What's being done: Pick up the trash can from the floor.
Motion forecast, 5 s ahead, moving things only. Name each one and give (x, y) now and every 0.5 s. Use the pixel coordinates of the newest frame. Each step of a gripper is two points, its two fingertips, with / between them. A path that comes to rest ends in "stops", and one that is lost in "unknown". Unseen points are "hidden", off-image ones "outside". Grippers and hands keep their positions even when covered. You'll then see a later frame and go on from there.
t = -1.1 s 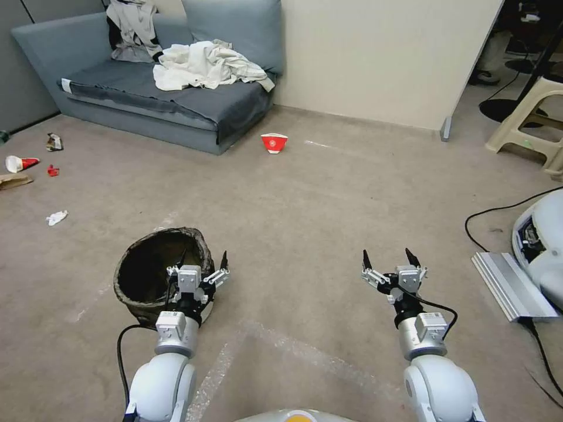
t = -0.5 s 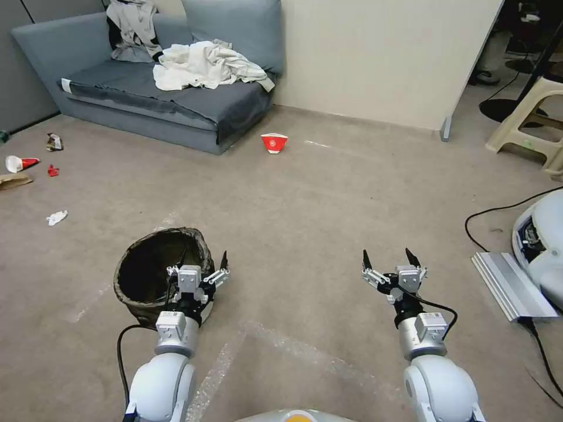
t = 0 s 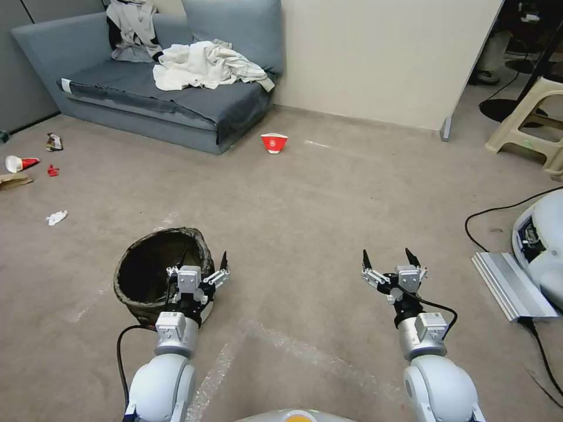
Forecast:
trash can with black liner: (165, 280) (165, 280) (165, 280) (173, 277) (199, 269) (234, 258) (232, 266) (225, 297) stops
robot's left gripper: (186, 249)/(227, 251) (151, 243)/(201, 242) (108, 244)/(170, 242) (112, 248)/(173, 246) (114, 248)/(174, 246) (113, 245)/(174, 243) (109, 244)/(171, 242) (106, 246)/(167, 242) (130, 269)/(177, 261) (150, 283)/(190, 275) (156, 288)/(194, 280)
robot's right gripper: (406, 246)/(365, 248) (410, 217)/(361, 216) (405, 221)/(357, 222) (406, 221)/(357, 222) (407, 220)/(358, 221) (407, 220)/(359, 220) (405, 219)/(357, 220) (404, 218)/(356, 219) (404, 219)/(356, 220) (402, 223)/(355, 224) (397, 226)/(351, 227)

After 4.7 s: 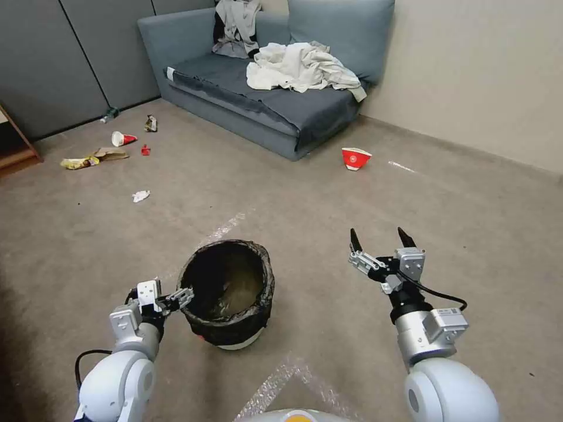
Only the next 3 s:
trash can with black liner: (226, 294) (226, 294) (225, 289) (223, 284) (224, 277) (226, 267) (229, 258)
robot's left gripper: (152, 286)/(191, 278) (164, 290)/(194, 283) (177, 295)/(186, 292) (178, 284)/(179, 283) (179, 250)/(181, 250) (177, 234)/(179, 234) (177, 236)/(179, 235)
robot's right gripper: (400, 225)/(354, 226) (396, 227)/(350, 228) (395, 226)/(349, 227) (398, 224)/(352, 225) (402, 221)/(355, 221) (410, 217)/(362, 216) (411, 216)/(363, 215)

